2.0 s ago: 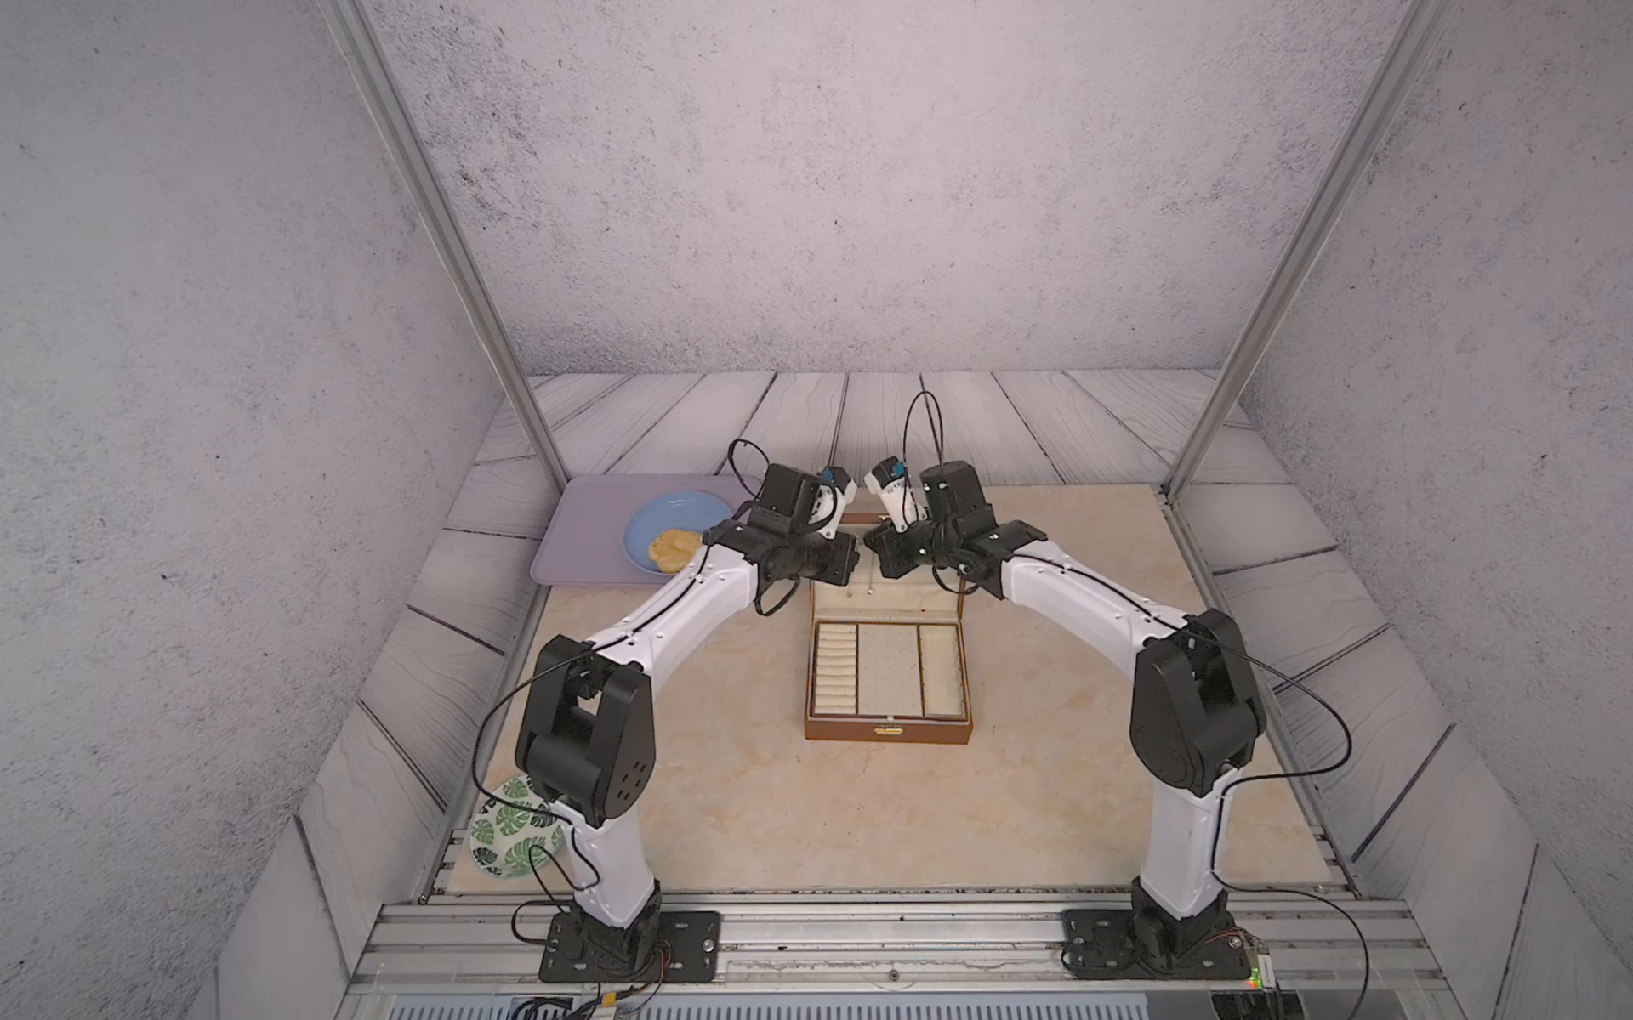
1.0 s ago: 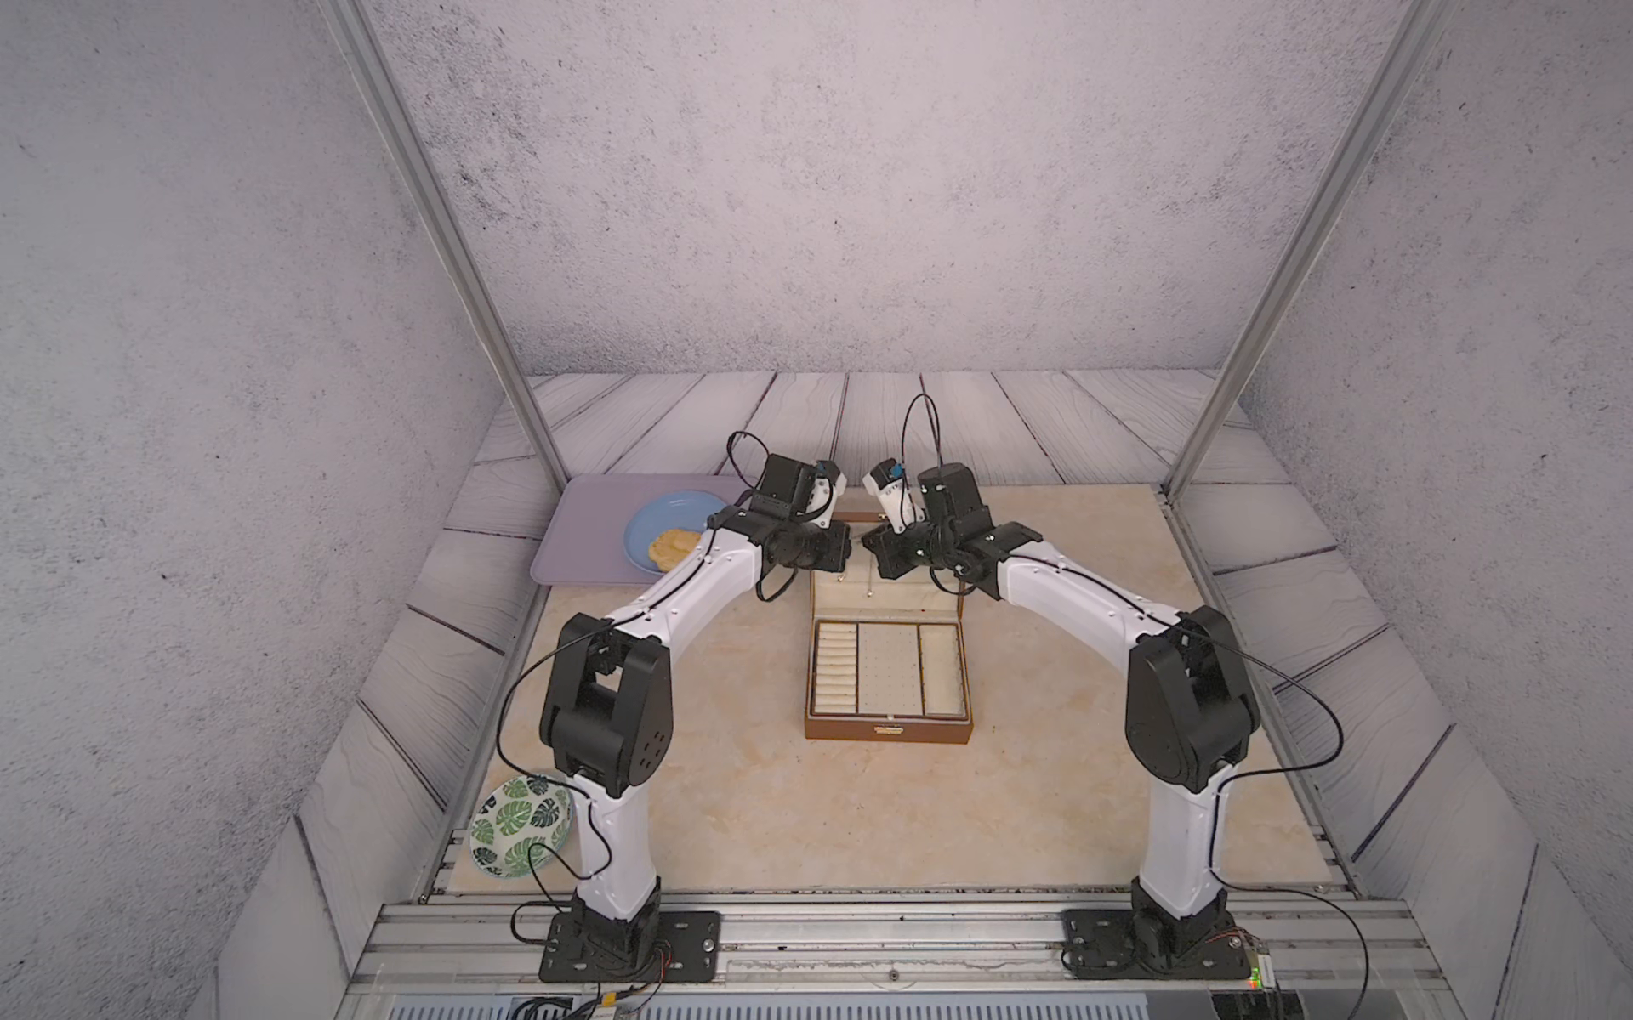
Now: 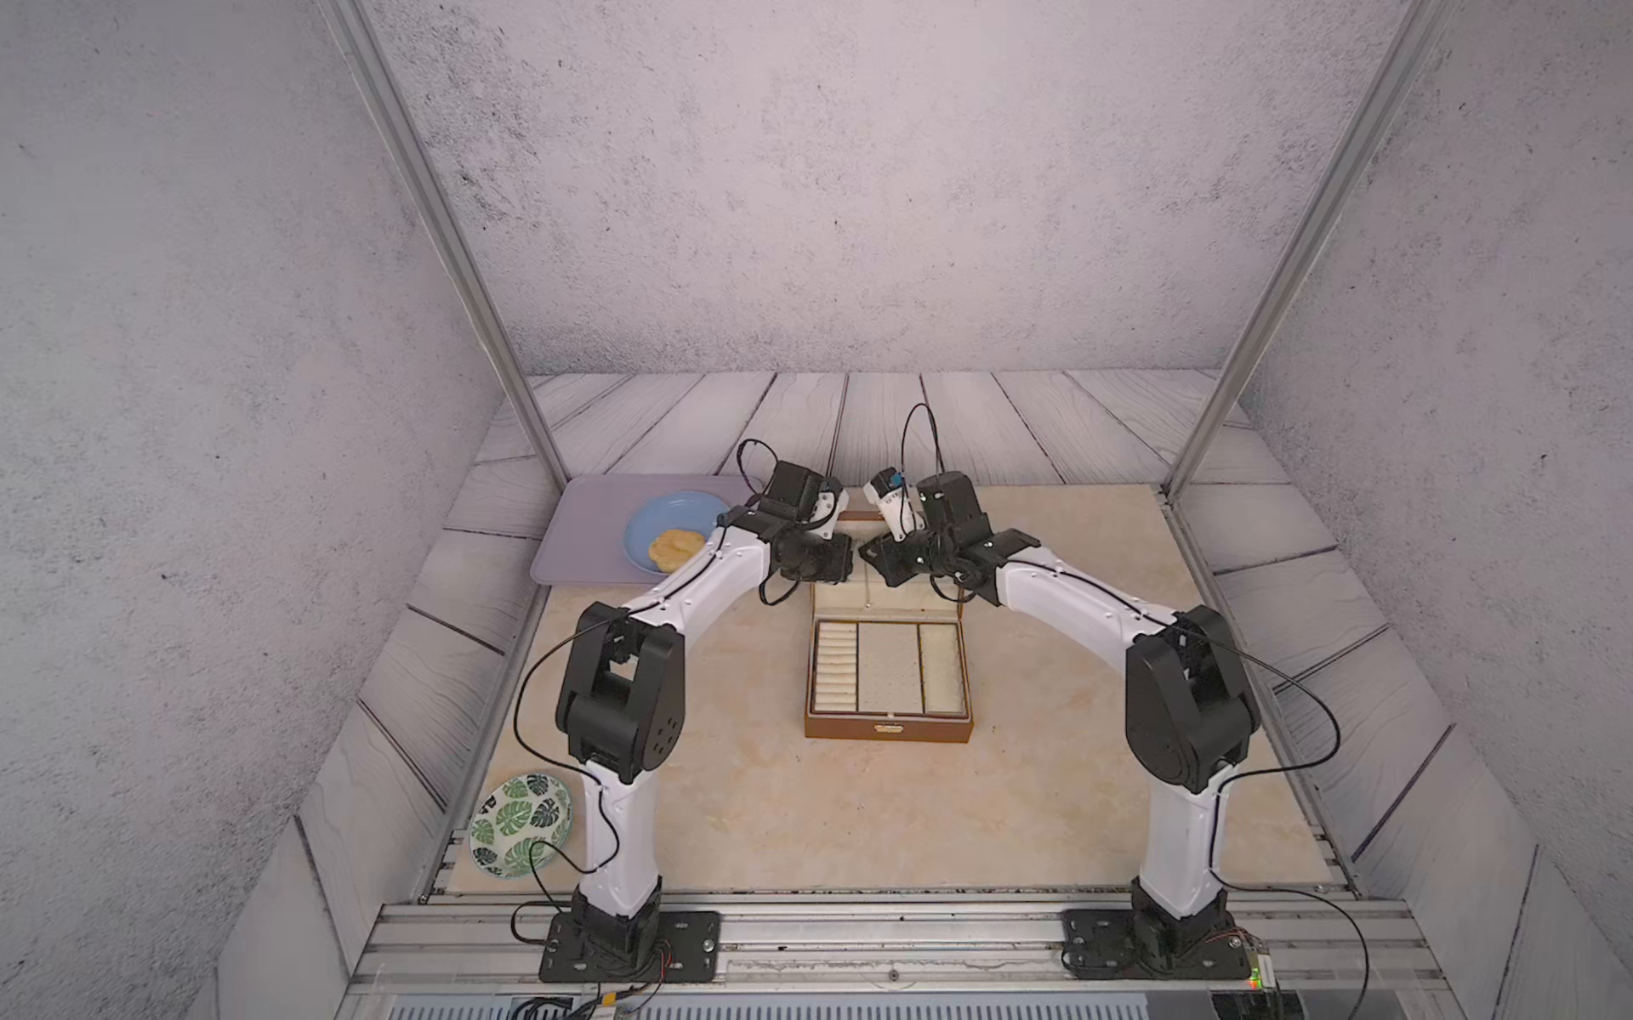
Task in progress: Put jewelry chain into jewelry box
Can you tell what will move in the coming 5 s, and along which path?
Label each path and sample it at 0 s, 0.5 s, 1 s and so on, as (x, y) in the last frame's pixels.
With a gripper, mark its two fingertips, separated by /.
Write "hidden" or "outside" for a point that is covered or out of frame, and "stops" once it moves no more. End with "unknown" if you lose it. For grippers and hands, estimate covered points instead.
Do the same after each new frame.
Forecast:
robot's left gripper: (850, 567)/(850, 567) (857, 572)/(857, 572) (857, 576)/(857, 576) (857, 577)/(857, 577) (857, 576)/(857, 576) (852, 572)/(856, 572) (829, 573)/(848, 572) (754, 583)/(813, 574) (744, 595)/(803, 585) stops
robot's right gripper: (861, 551)/(871, 546) (863, 553)/(874, 548) (863, 553)/(874, 548) (863, 553)/(874, 548) (863, 553)/(874, 548) (865, 554)/(876, 548) (863, 542)/(884, 527) (850, 552)/(885, 507) stops

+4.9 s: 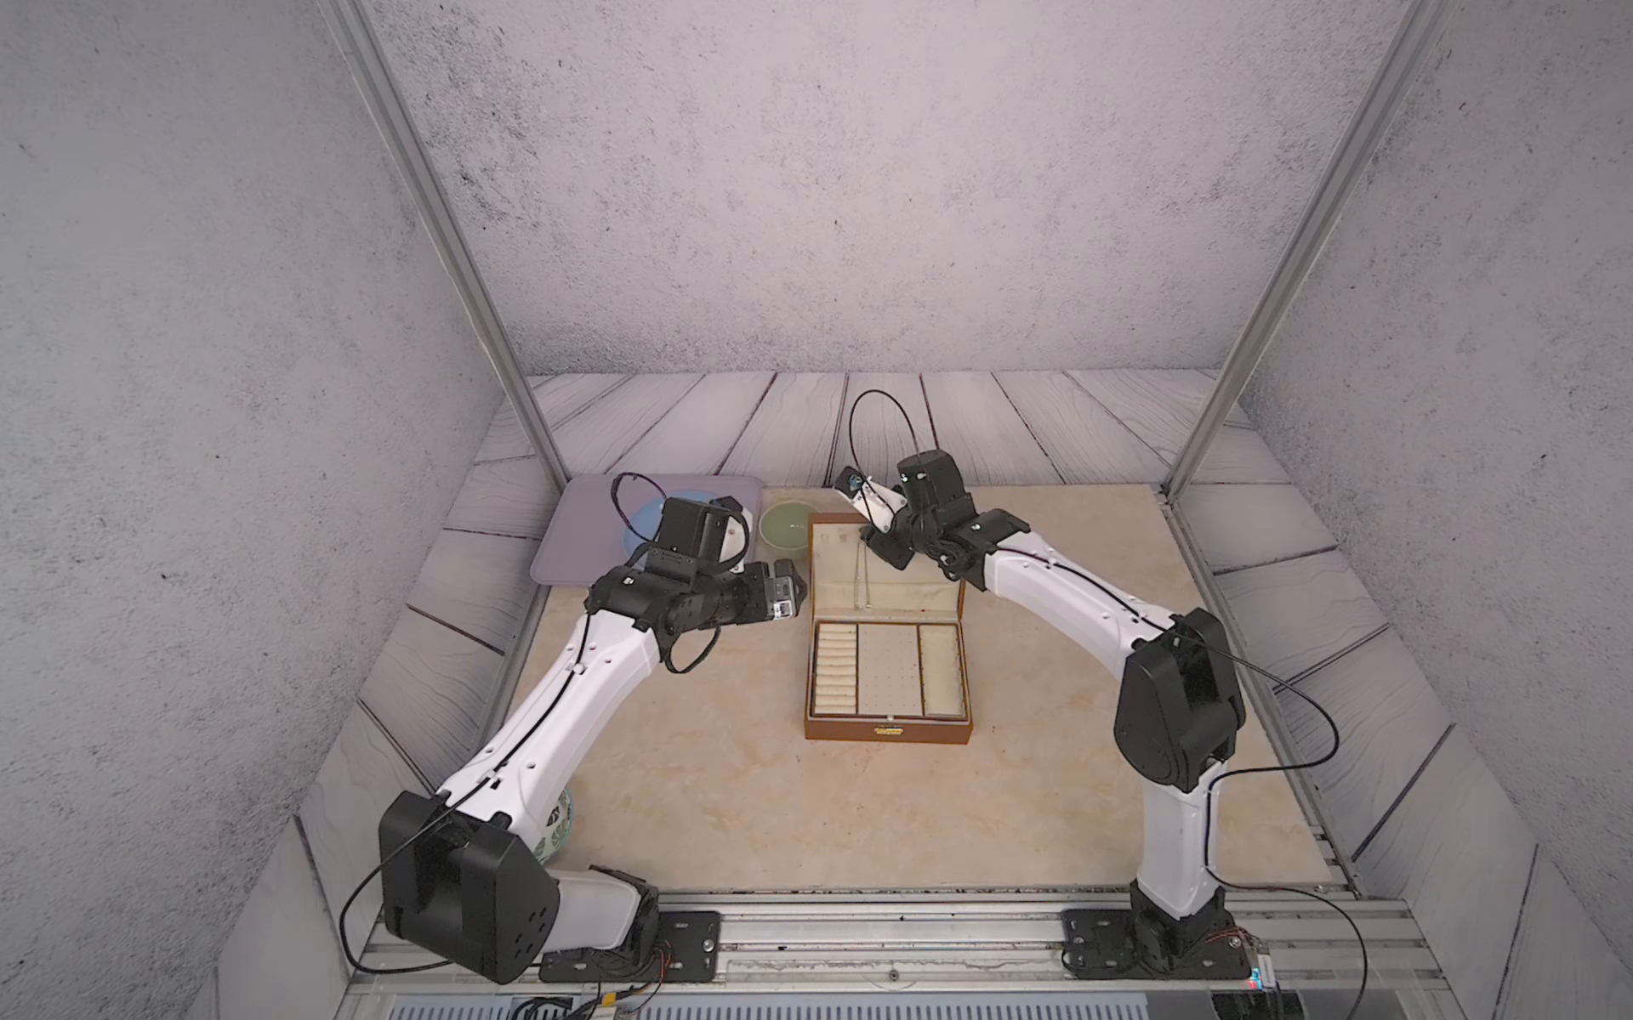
robot's left gripper: (744, 598)/(803, 589) (739, 600)/(799, 590) (731, 609)/(791, 596) (714, 632)/(775, 616) (757, 686)/(803, 669) (759, 689)/(808, 673) (770, 694)/(820, 680) (772, 706)/(822, 692) stops
robot's right gripper: (862, 531)/(878, 506) (880, 523)/(908, 493) (898, 569)/(930, 568) (919, 571)/(936, 593) (924, 574)/(932, 599) (918, 579)/(932, 606) (914, 617)/(951, 606) (922, 642)/(938, 597) (922, 626)/(930, 577) (910, 633)/(913, 584) (917, 632)/(919, 585)

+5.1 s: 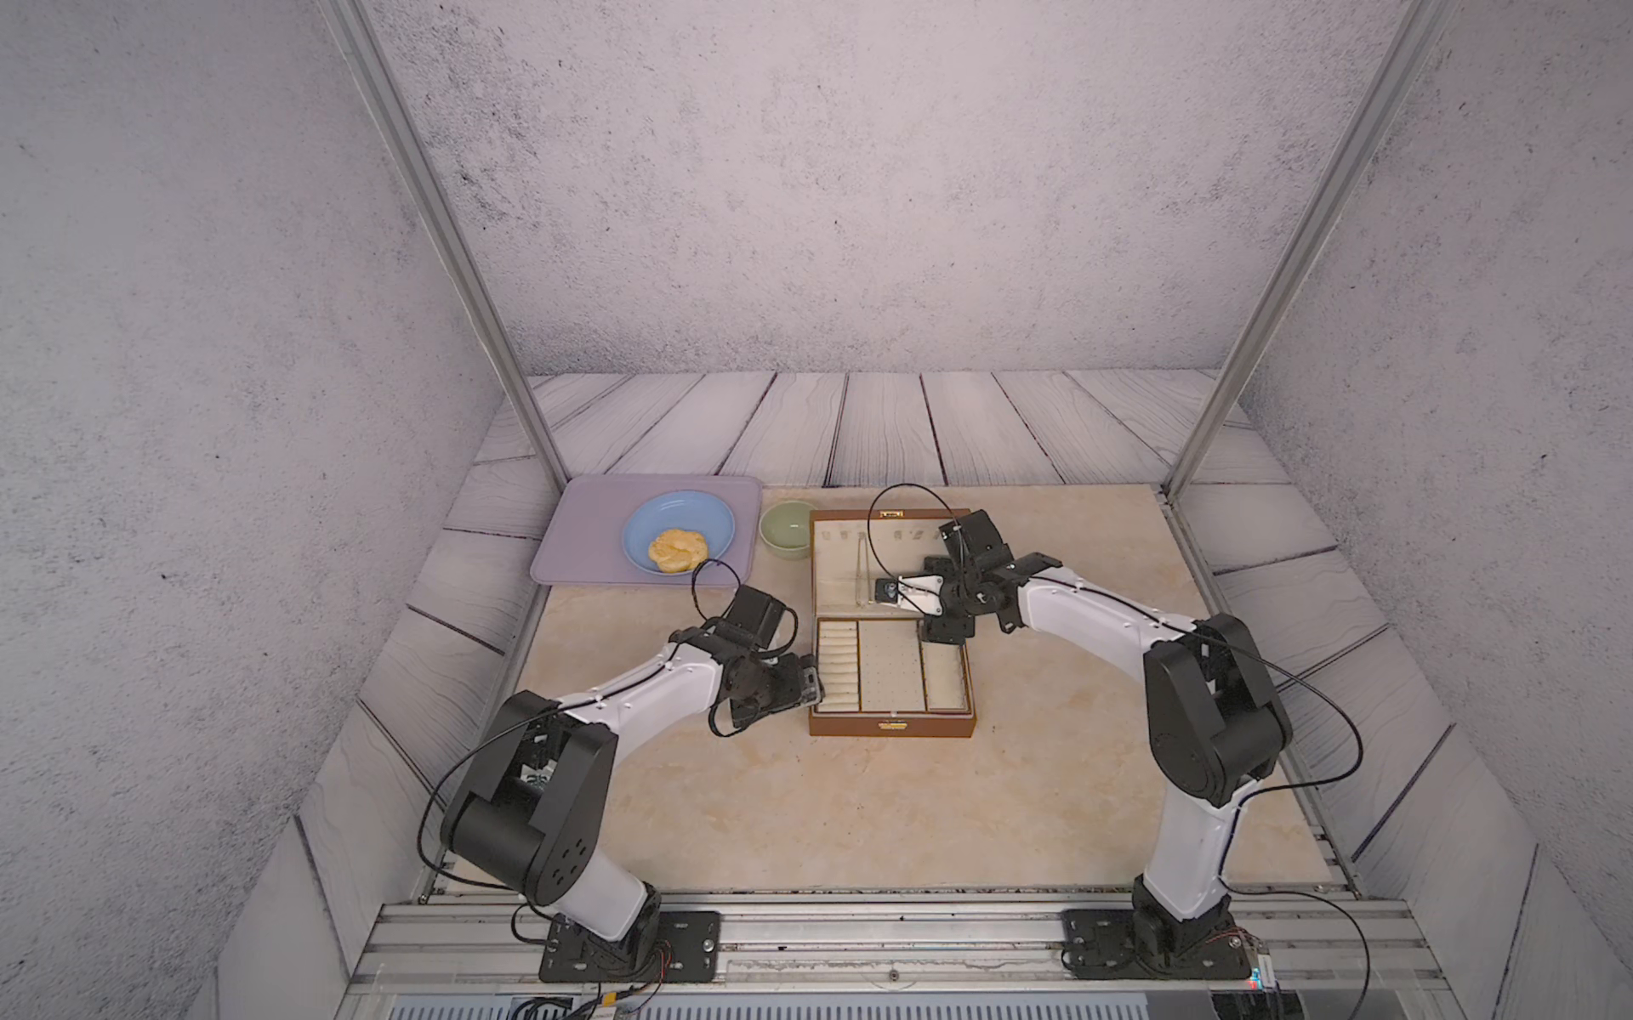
robot's right gripper: (922, 630)/(924, 582) (921, 632)/(922, 585) (899, 625)/(899, 579) (894, 624)/(895, 587) (894, 617)/(898, 575) (894, 601)/(897, 557) (892, 608)/(893, 565) (894, 614)/(892, 570) (911, 608)/(910, 565) (906, 611)/(903, 569) (883, 600)/(882, 570)

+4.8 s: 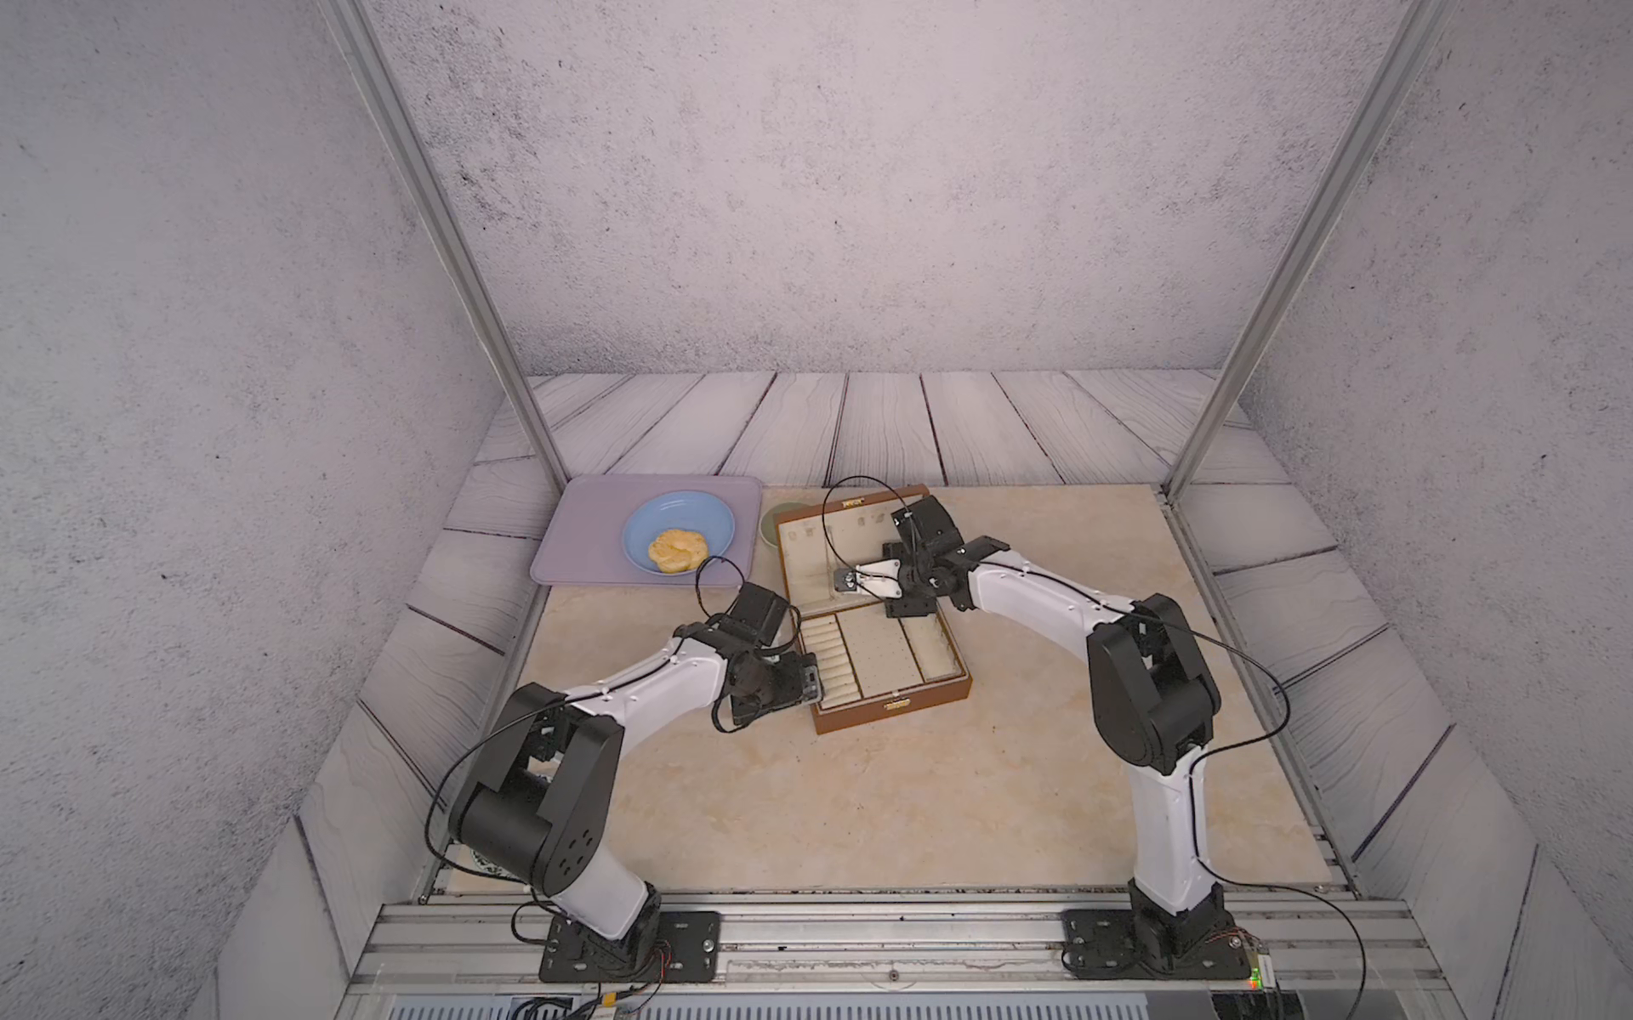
brown jewelry box: (870, 609) (870, 609) (870, 609) (870, 609) (870, 609) (870, 609) (870, 609) (873, 619) (881, 642) (888, 661) (888, 663)
thin jewelry chain: (832, 561) (832, 561) (832, 561) (832, 561) (832, 561) (832, 561) (832, 561) (836, 568) (846, 587) (855, 602) (857, 602)
robot's left gripper: (771, 708)/(821, 693) (771, 708)/(821, 693) (771, 708)/(821, 693) (770, 707)/(821, 693) (767, 701)/(818, 687) (764, 704)/(816, 690) (774, 682)/(825, 670) (795, 676)/(828, 668) (805, 683)/(835, 676) (800, 715)/(832, 712) (785, 739)/(824, 734)
robot's right gripper: (885, 605)/(883, 565) (884, 595)/(883, 573) (883, 583)/(883, 574) (882, 578)/(882, 577) (886, 584)/(887, 583) (897, 567)/(900, 552) (925, 599)/(945, 584) (938, 634)/(955, 628) (951, 654)/(956, 653) (951, 728)/(968, 726) (950, 692)/(978, 677)

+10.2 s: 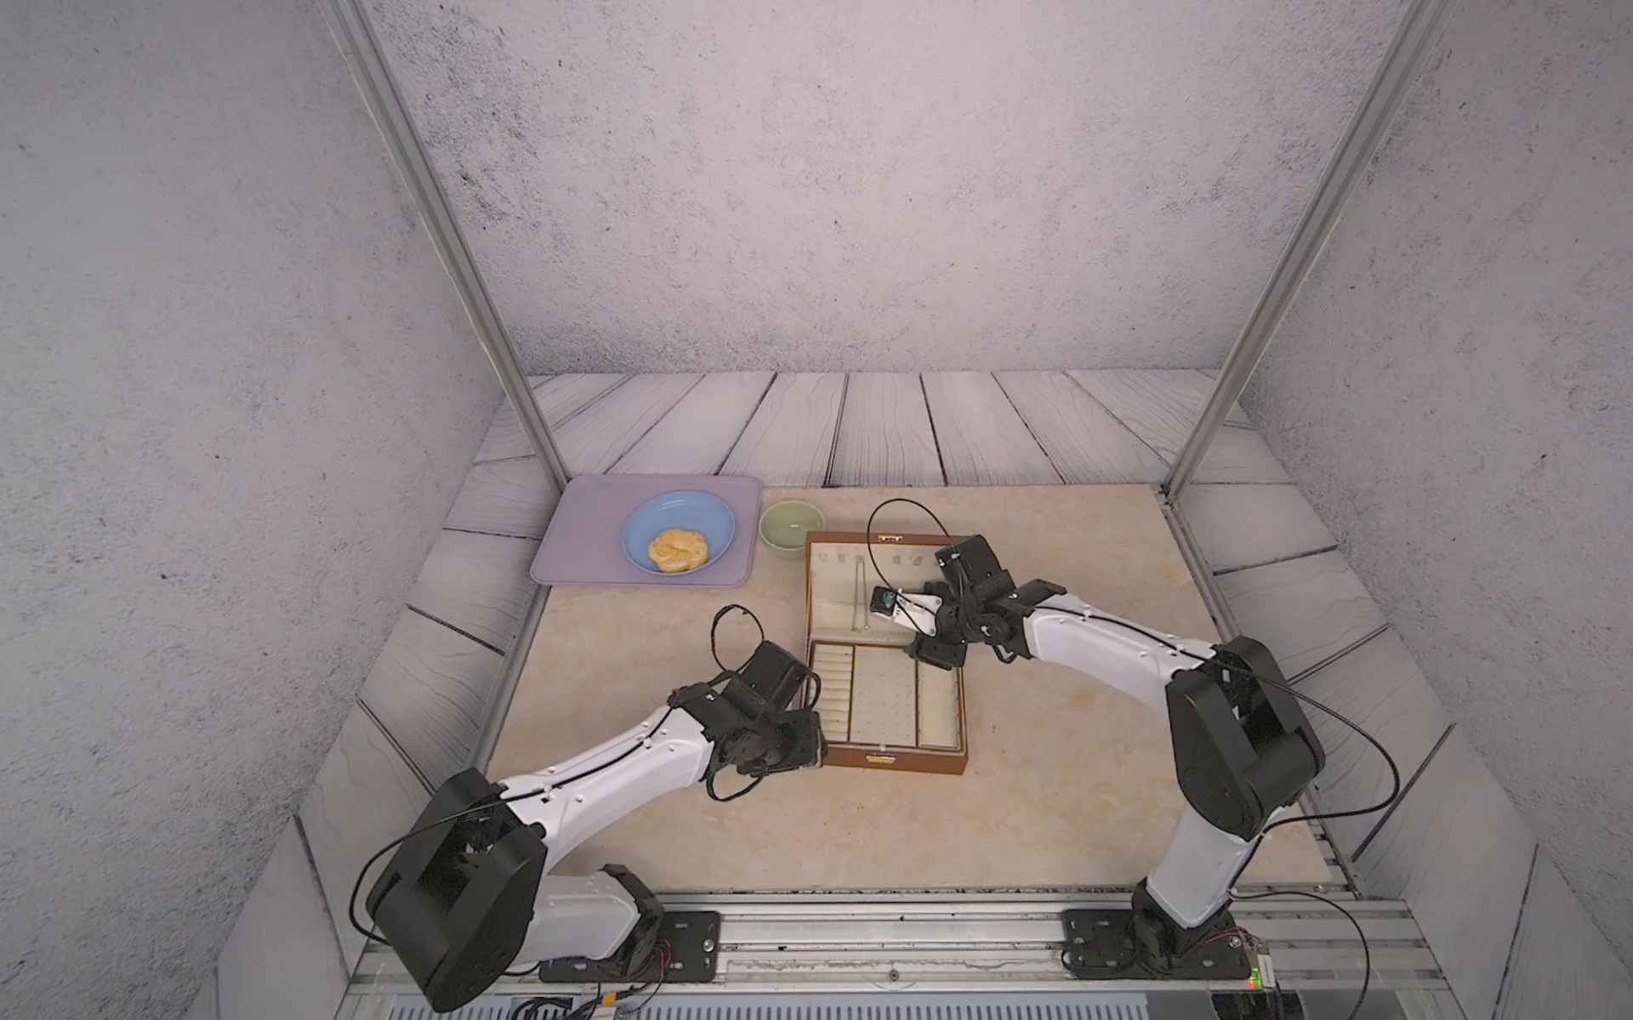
robot's left gripper: (791, 755)/(823, 750) (791, 755)/(823, 750) (791, 755)/(823, 750) (791, 755)/(823, 750) (787, 730)/(820, 724) (833, 644)/(859, 643) (844, 634)/(858, 634) (847, 624)/(861, 623) (848, 622)/(857, 621) (853, 621)/(853, 621) (849, 602)/(849, 602)
robot's right gripper: (909, 650)/(919, 610) (905, 646)/(913, 612) (909, 626)/(913, 613) stops

